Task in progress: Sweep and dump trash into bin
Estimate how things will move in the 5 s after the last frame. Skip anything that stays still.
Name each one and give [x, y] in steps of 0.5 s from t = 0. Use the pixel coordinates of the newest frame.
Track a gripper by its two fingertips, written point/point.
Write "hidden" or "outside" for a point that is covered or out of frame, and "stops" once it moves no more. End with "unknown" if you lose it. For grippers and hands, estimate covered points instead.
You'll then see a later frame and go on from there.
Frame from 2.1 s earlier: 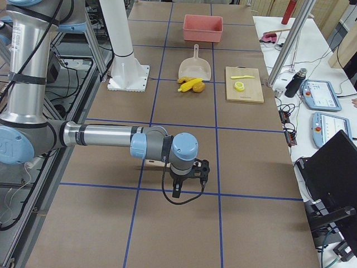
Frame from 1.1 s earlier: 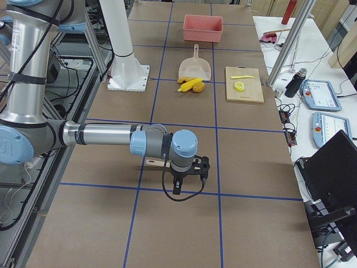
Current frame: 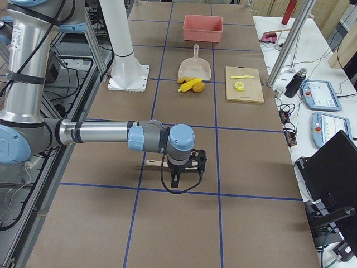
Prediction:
beige hand brush with black bristles: [175, 166] [175, 166] [175, 166] [175, 166] [175, 166] [175, 166] [176, 163] [177, 156] [179, 149] [181, 132] [183, 114]
robot's left gripper: outside outside/[191, 3] [203, 10]/[198, 13] [204, 25]/[196, 27] [203, 33]/[193, 34] [199, 42]/[187, 42] [198, 44]/[186, 44] [197, 48]/[187, 47] [197, 53]/[187, 52] [198, 57]/[188, 56] [199, 59]/[189, 58]
robot's right gripper: [176, 164]/[174, 183] [175, 154]/[174, 172] [175, 148]/[174, 165] [167, 149]/[165, 164] [160, 154]/[156, 169] [158, 156]/[155, 171] [156, 158]/[154, 173] [155, 159]/[154, 164] [158, 144]/[158, 148] [169, 126]/[169, 130] [171, 107]/[171, 110]

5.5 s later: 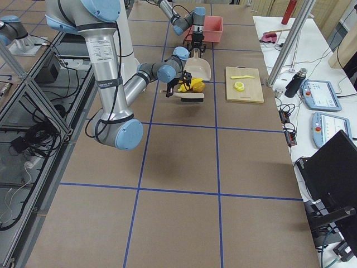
beige hand brush with black bristles: [185, 97] [185, 94] [184, 91] [184, 84] [185, 79] [187, 73] [191, 71] [195, 71] [199, 74] [201, 88] [200, 114]
yellow toy corn cob: [190, 85] [190, 84] [190, 84] [185, 80] [184, 77] [184, 74] [184, 74] [184, 73] [184, 73] [184, 73] hidden
brown toy potato: [199, 87] [199, 87] [199, 86] [200, 81] [201, 76] [202, 71] stops
tan toy ginger root: [186, 80] [186, 80] [186, 80] [184, 77] [184, 73] [185, 69] stops
robot's right gripper: [167, 95]/[167, 98] [165, 91]/[165, 94] [166, 89]/[166, 92] [167, 83]/[167, 86] [168, 76]/[168, 79] [171, 71]/[171, 74] [174, 68]/[174, 71] [180, 67]/[180, 70] [183, 69]/[183, 72] [185, 85]/[185, 88] [181, 110]/[181, 113]

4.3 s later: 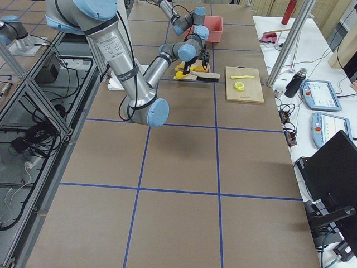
beige hand brush with black bristles: [201, 76] [200, 102] [200, 126] [197, 121] [194, 116] [190, 105] [185, 94] [183, 89] [184, 83] [186, 78] [189, 74]
yellow toy corn cob: [184, 73] hidden hidden hidden hidden hidden [192, 77] [192, 77] [193, 74] stops
tan toy ginger root: [183, 68] [184, 69] [186, 70] hidden hidden hidden [185, 75] stops
robot's right gripper: [184, 75]/[184, 78] [185, 97]/[185, 101] [178, 124]/[178, 128] [174, 133]/[174, 137] [174, 112]/[174, 115] [169, 95]/[168, 98] [167, 88]/[166, 91] [165, 84]/[164, 87] [167, 80]/[167, 83] [169, 73]/[169, 75] [173, 66]/[172, 69]

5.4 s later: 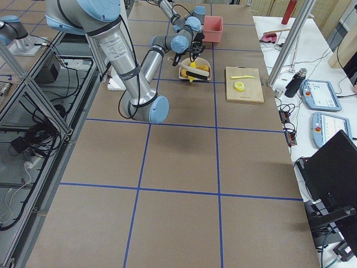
beige hand brush with black bristles: [191, 70] [188, 90] [185, 110] [181, 133] [174, 158] [173, 163] [172, 166] stops
beige dustpan: [195, 66] [199, 60] [203, 54] [206, 42] [208, 25] [210, 16] [211, 9] [212, 2] [210, 4] [209, 7] [206, 7]
yellow toy corn cob: [192, 71] [196, 65] [200, 59] [203, 47] [205, 29] [206, 20] [206, 13] [207, 8] [206, 15] [206, 22] [209, 27]
brown toy potato: [202, 70] [206, 63] [210, 56] [213, 43] [214, 24] [214, 15] [215, 8] [215, 3] [214, 15] [212, 27] hidden
tan toy ginger root: [185, 73] [188, 66] [192, 60] [196, 47] [198, 30] [200, 21] [201, 14] [202, 7] hidden hidden hidden
robot's left gripper: [196, 61]/[192, 60] [196, 59]/[192, 59] [202, 51]/[197, 51] [206, 37]/[202, 38] [203, 20]/[200, 20] [201, 6]/[197, 7] outside outside outside outside outside
robot's right gripper: [174, 64]/[173, 67] [177, 74]/[176, 77] [171, 103]/[170, 107] [156, 133]/[156, 137] [153, 156]/[152, 161] [153, 167]/[152, 172] [152, 169]/[152, 174] [153, 165]/[152, 177] [158, 164]/[156, 182] [161, 172]/[158, 191] [158, 174]/[155, 193]

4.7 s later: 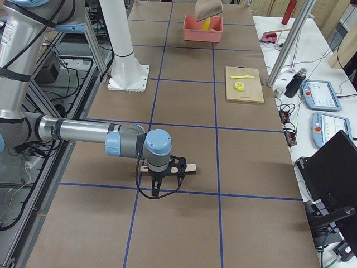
beige dustpan: [208, 7] [205, 7] [202, 7] [198, 23] [194, 38] [191, 49] [188, 60] [189, 64] [190, 65] stops
yellow toy corn cob: [206, 25] [210, 28] [215, 31] stops
robot's left gripper: outside outside outside/[199, 0] [203, 9]/[199, 9] [195, 34]/[191, 34] [188, 53]/[183, 52] [188, 57]/[184, 57] [193, 58]/[189, 57] stops
robot's right gripper: [160, 173]/[157, 192] [157, 174]/[154, 194] [156, 179]/[152, 198] [157, 179]/[153, 198] [158, 179]/[154, 198] [159, 178]/[155, 197] stops

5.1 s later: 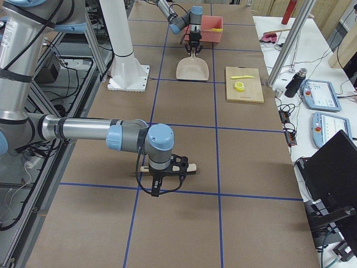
robot's left gripper: [194, 60]/[190, 60] [195, 61]/[191, 61] [195, 61]/[191, 61] [194, 61]/[190, 60] [194, 61]/[190, 61] [197, 60]/[187, 59] [196, 52]/[185, 52] [206, 39]/[195, 41] [211, 35]/[203, 39] [216, 20]/[212, 23] [209, 10]/[208, 14]

